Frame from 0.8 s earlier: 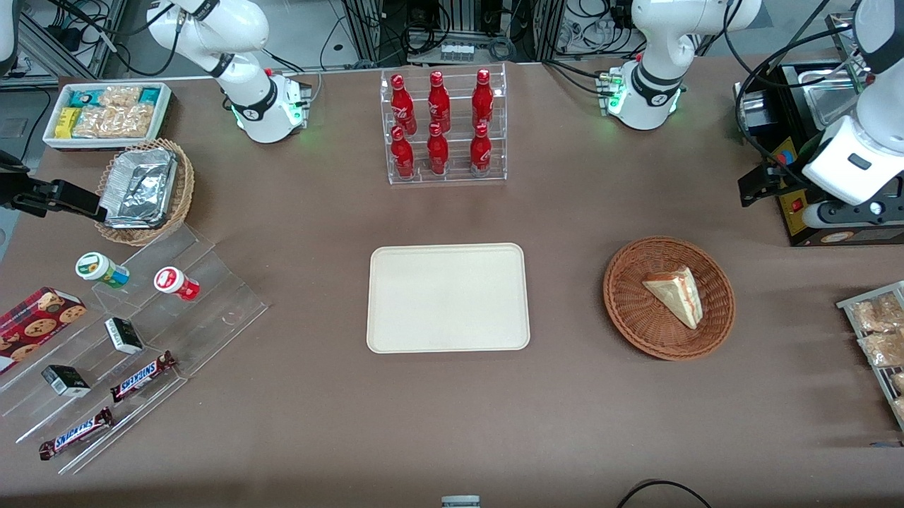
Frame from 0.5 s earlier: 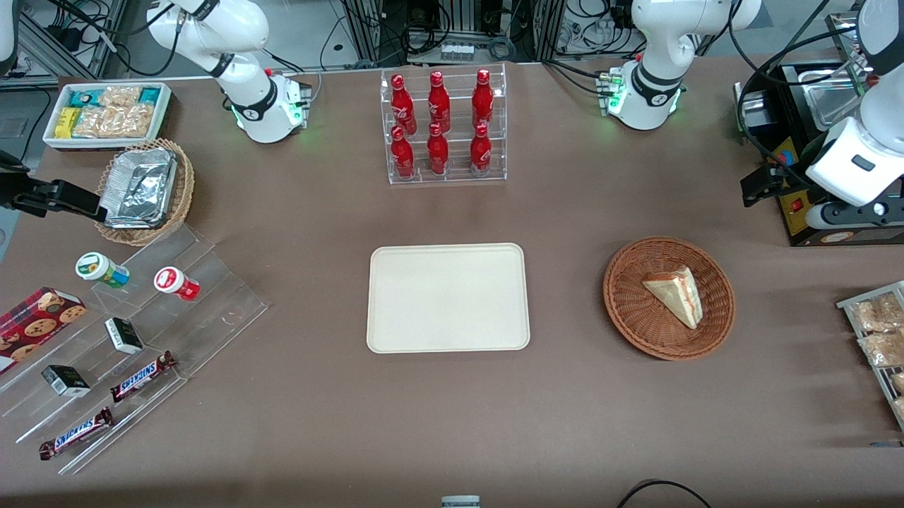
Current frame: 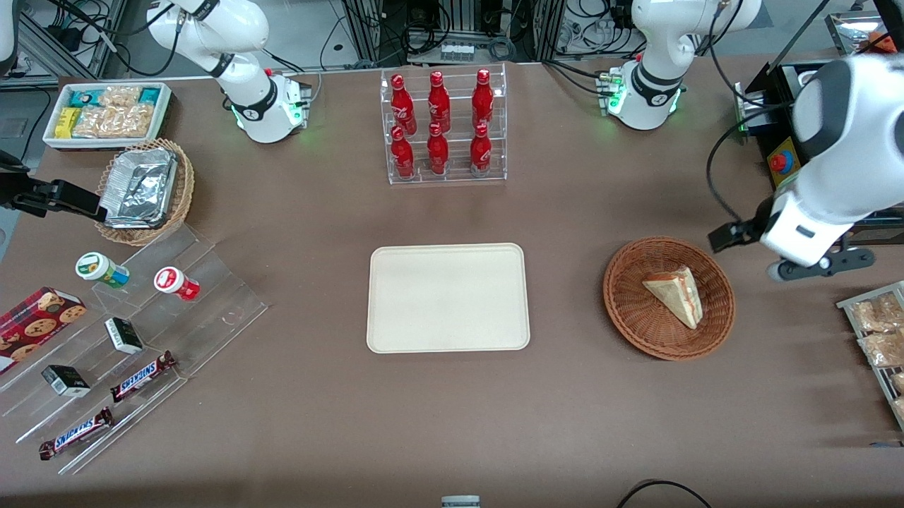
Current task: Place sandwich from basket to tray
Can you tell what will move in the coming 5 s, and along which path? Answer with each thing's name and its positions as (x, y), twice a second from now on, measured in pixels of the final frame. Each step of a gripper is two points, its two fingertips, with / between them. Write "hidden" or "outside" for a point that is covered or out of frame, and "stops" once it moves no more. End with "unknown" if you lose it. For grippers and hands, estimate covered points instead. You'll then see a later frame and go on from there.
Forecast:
triangular sandwich: (678, 295) (678, 295) (678, 295) (678, 295) (678, 295) (678, 296) (672, 294) (648, 279) (624, 265) (530, 258) (474, 276)
gripper: (717, 247)/(767, 237) (693, 279)/(724, 254) (677, 283)/(701, 257) (669, 285)/(691, 260) (663, 291)/(684, 266) (661, 291)/(679, 271) (668, 290)/(675, 282) (671, 277)/(676, 272) (618, 243)/(625, 240) (523, 229)/(531, 228) (455, 248)/(462, 247)

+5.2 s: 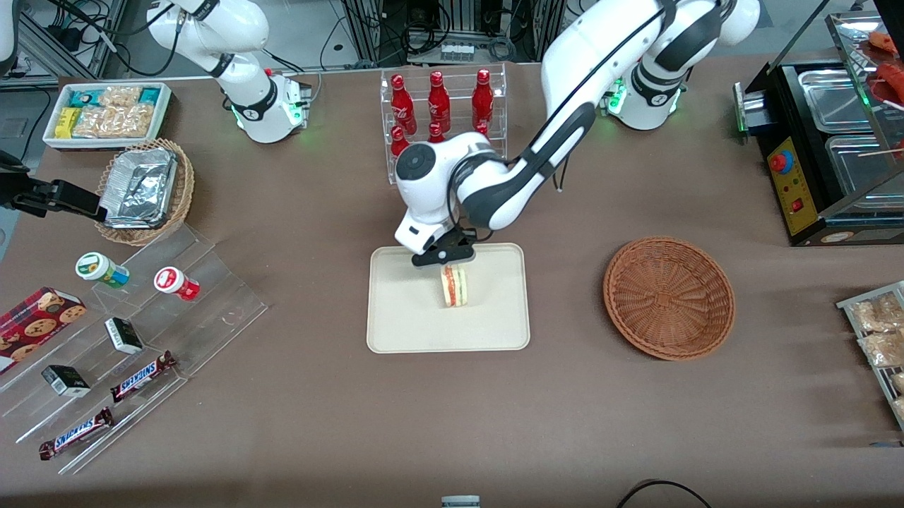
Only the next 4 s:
gripper: (450, 258)/(457, 256) (437, 267)/(443, 267) (445, 276)/(452, 275) (436, 279)/(460, 275) (464, 261)/(507, 244) (544, 231)/(593, 212) (640, 216)/(696, 206) (733, 205)/(794, 204) (781, 187)/(844, 186)

